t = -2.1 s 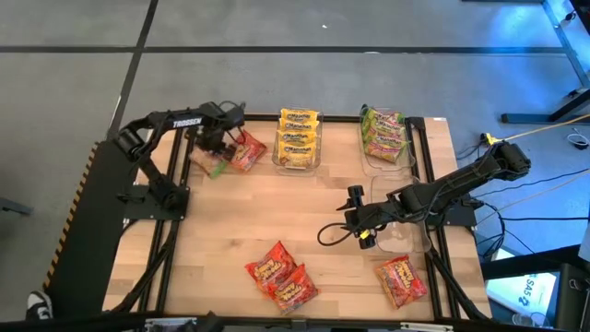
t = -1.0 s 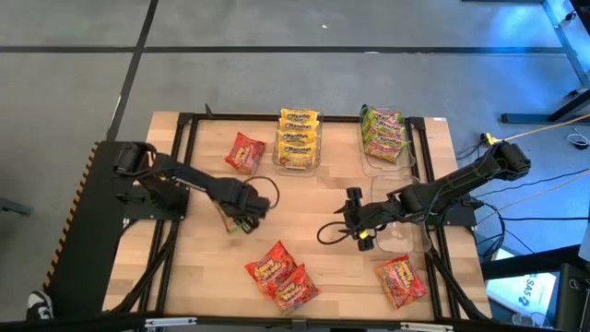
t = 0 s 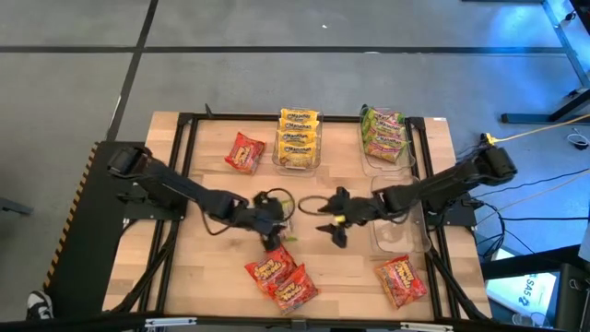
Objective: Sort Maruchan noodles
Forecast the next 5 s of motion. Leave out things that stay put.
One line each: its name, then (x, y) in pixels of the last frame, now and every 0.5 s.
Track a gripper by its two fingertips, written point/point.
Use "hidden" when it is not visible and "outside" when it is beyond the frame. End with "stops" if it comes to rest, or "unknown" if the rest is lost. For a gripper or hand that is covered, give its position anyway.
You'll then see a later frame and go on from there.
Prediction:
green noodle packet: (276, 220) (277, 221) (281, 220) (283, 219) (286, 219) (288, 219) (286, 219) stops
robot's left gripper: (287, 220)/(289, 228) (255, 219)/(258, 226) (262, 219)/(265, 226) (265, 219)/(269, 226) (270, 221)/(273, 227) (271, 222)/(273, 229) (271, 222)/(273, 228) (271, 222)/(273, 228) (271, 224)/(273, 231) (271, 219)/(273, 226) (272, 217)/(275, 224)
robot's right gripper: (317, 228)/(319, 213) (300, 228)/(306, 216) (289, 228)/(296, 219) (286, 225)/(293, 216) (283, 225)/(289, 215) (292, 220)/(299, 209) (290, 226)/(297, 216) (279, 229)/(285, 219) (276, 232)/(279, 220) (276, 230)/(277, 215) (279, 224)/(285, 211)

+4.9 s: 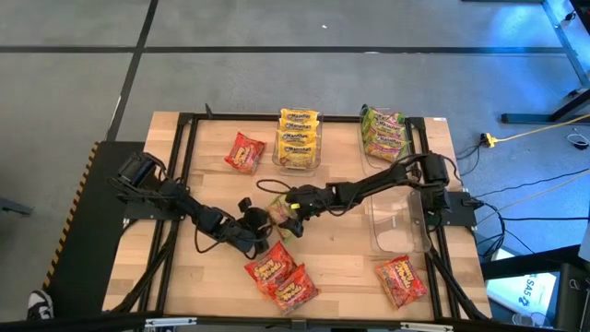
green noodle packet: (283, 218) (281, 219) (295, 204) (350, 169) (384, 147) (387, 148) (386, 153) (385, 154) stops
robot's left gripper: (272, 217)/(275, 224) (272, 219)/(275, 226) (269, 225)/(270, 233) (268, 225)/(270, 233) (268, 225)/(270, 233) (268, 224)/(270, 232) (268, 223)/(271, 231) (268, 223)/(271, 231) (268, 223)/(271, 231) (269, 224)/(271, 232) (268, 234)/(269, 242)
robot's right gripper: (279, 224)/(285, 210) (279, 224)/(280, 218) (294, 211)/(295, 204) (345, 171)/(347, 164) (387, 150)/(388, 142) (385, 161)/(385, 154) (383, 164)/(383, 155) (384, 160)/(385, 146) (384, 163)/(386, 153) (375, 164)/(377, 155) (332, 227)/(330, 217)

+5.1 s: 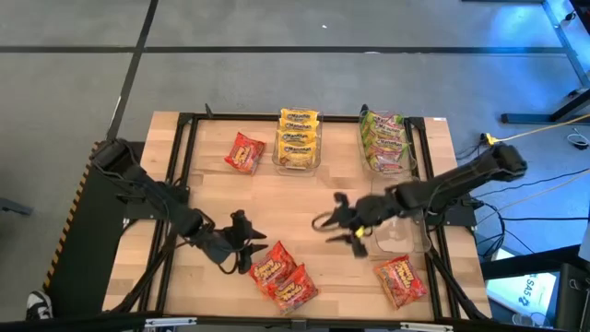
red noodle packet: (295, 290) (295, 290) (295, 290) (295, 290) (301, 284) (324, 267) (364, 225) (391, 196) (395, 194) stops
robot's left gripper: (267, 237)/(268, 245) (268, 255)/(270, 263) (270, 257)/(271, 265) (270, 258)/(271, 266) (270, 258)/(271, 266) (270, 258)/(271, 266) (271, 256)/(272, 265) (272, 254)/(273, 263) stops
robot's right gripper: (327, 239)/(323, 228) (309, 273)/(302, 252) (295, 288)/(288, 270) (297, 286)/(295, 280) (303, 276)/(303, 276) (326, 265)/(326, 265) (375, 222)/(375, 222) (398, 196)/(398, 196) stops

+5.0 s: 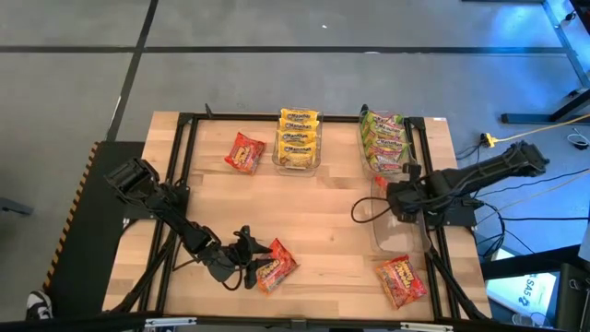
red noodle packet: (400, 281) (400, 281) (400, 281) (400, 281) (400, 281) (400, 281) (400, 281) (399, 280) (361, 285) (321, 273) (315, 262)
robot's left gripper: (273, 252)/(274, 260) (273, 251)/(274, 259) (272, 251)/(274, 259) (273, 251)/(274, 259) (273, 251)/(274, 259) (273, 250)/(275, 258) (273, 250)/(275, 258) (273, 250)/(275, 258) (274, 248)/(276, 256) (282, 242)/(284, 250) (301, 265)/(302, 273)
robot's right gripper: (397, 191)/(397, 191) (392, 189)/(392, 189) (391, 195)/(393, 183) (381, 222)/(383, 211) (397, 285)/(396, 277) (405, 289)/(405, 285) (377, 279)/(377, 276) (414, 287)/(414, 284) (377, 287)/(377, 283) (335, 274)/(335, 271) (326, 246)/(326, 243)

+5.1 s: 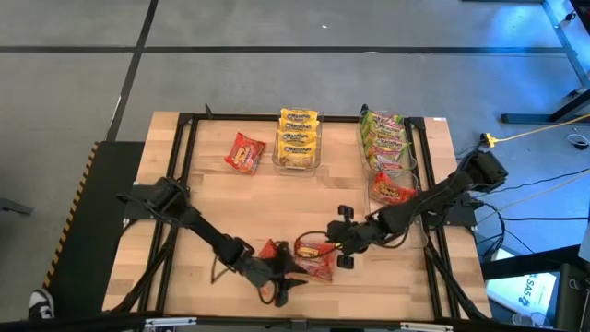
red noodle packet: (314, 260) (309, 245) (309, 245) (310, 245) (311, 244) (311, 243) (310, 243) (315, 238) (331, 224) (379, 198) (389, 192)
robot's left gripper: (307, 272)/(307, 281) (299, 255)/(301, 263) (301, 254)/(302, 262) (302, 251)/(304, 259) (301, 251)/(303, 258) (302, 250)/(303, 258) (302, 249)/(304, 257) (298, 253)/(299, 261) (298, 253)/(299, 261) (299, 251)/(299, 259) (299, 248)/(300, 257)
robot's right gripper: (326, 241)/(326, 238) (327, 243)/(327, 232) (316, 230)/(318, 214) (316, 233)/(320, 220) (313, 241)/(315, 229) (310, 249)/(311, 239) (309, 246)/(310, 239) (311, 244)/(311, 240) (331, 227)/(331, 222) (382, 200)/(382, 194) (394, 194)/(395, 187)

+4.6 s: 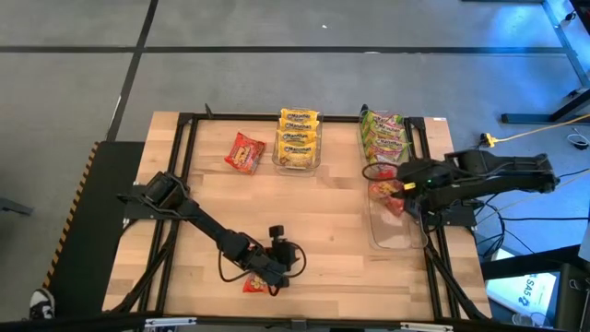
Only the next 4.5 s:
red noodle packet: (264, 273) (264, 273) (264, 273) (264, 273) (264, 273) (263, 272) (258, 277) (250, 285) stops
robot's left gripper: (299, 250)/(300, 258) (299, 248)/(300, 257) (299, 249)/(300, 257) (299, 249)/(300, 257) (300, 249)/(301, 258) (293, 251)/(294, 260) (258, 277)/(259, 286) (245, 296)/(247, 305) (242, 325)/outside (236, 305)/(240, 312)
robot's right gripper: (390, 197)/(391, 191) (392, 194)/(393, 187) (383, 200)/(384, 193) (385, 203)/(386, 196) (391, 208)/(393, 194) (360, 210)/(362, 195) (310, 229)/(310, 213) (294, 239)/(293, 224) (295, 248)/(294, 233) (294, 244)/(293, 228)

